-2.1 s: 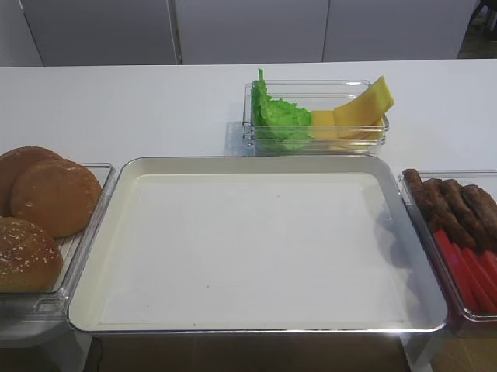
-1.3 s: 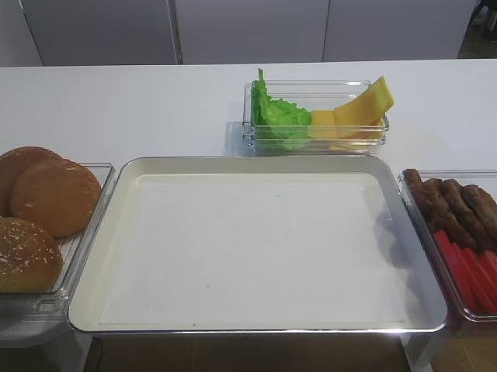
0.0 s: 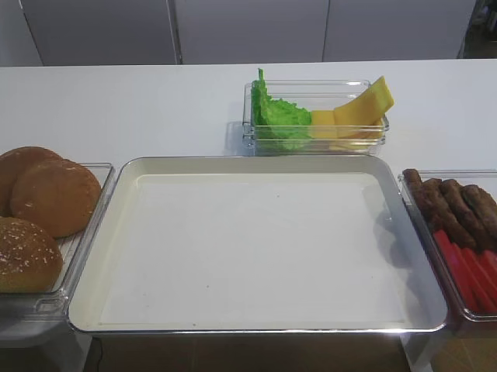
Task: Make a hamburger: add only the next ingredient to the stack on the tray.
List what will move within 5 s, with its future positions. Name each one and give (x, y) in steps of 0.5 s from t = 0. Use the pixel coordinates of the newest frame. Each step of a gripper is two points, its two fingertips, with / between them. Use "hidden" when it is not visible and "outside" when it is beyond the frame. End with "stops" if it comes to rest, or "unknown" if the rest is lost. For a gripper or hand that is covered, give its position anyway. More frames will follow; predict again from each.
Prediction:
flat bottom bun half: (26, 184) (26, 184) (26, 184) (26, 184) (26, 184) (26, 184) (26, 184) (26, 184) (26, 180) (15, 142) (3, 99)
black robot gripper: outside outside outside outside (18, 150)/(29, 139) (24, 159)/(34, 148) (28, 164)/(37, 154) (29, 166)/(39, 155) (23, 157)/(32, 148) outside outside

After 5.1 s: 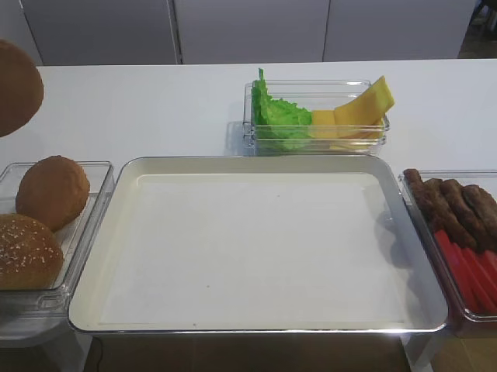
flat bottom bun half: (0, 88) (81, 95) (179, 142) (240, 194) hidden hidden hidden hidden hidden (274, 257) (274, 257)
plain brown bun half: (52, 195) (57, 208) (57, 208) (57, 208) (57, 208) (57, 208) hidden hidden hidden hidden (57, 208)
black robot gripper: outside (73, 66)/(87, 52) (195, 116)/(216, 100) (252, 189)/(266, 172) (265, 219)/(279, 202) (268, 226)/(282, 209) (271, 234)/(285, 216) (276, 243)/(290, 224) (280, 249)/(294, 229) (270, 230)/(286, 212) (182, 169)/(197, 156)

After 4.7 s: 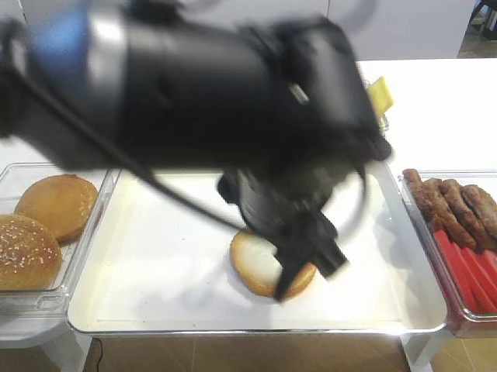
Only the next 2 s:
black robot gripper: (231, 200)/(248, 188) (144, 145)/(156, 132) outside outside outside

